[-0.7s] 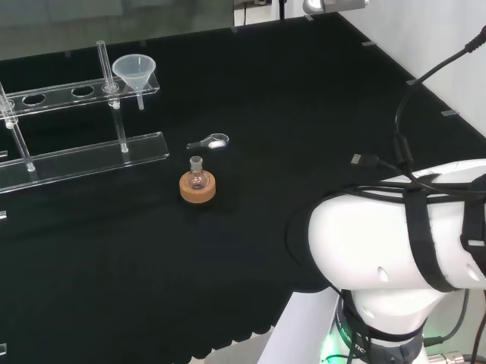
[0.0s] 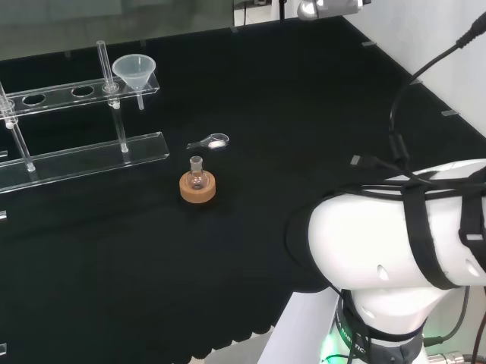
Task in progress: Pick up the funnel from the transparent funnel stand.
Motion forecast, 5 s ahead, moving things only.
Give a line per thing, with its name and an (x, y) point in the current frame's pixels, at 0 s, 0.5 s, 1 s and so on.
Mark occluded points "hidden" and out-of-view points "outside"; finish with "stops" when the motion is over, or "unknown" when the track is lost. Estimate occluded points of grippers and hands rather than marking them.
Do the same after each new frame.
robot's hand: outside outside outside outside outside (152, 20) (137, 43) (127, 53) (122, 63) (120, 71) (123, 72)

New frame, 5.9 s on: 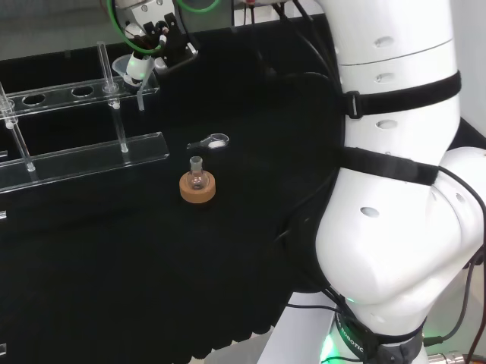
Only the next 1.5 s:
translucent plastic funnel: (135, 76) (134, 53) (133, 31) (132, 17)
robot's hand: (137, 76) (133, 54) (133, 30) (145, 11)

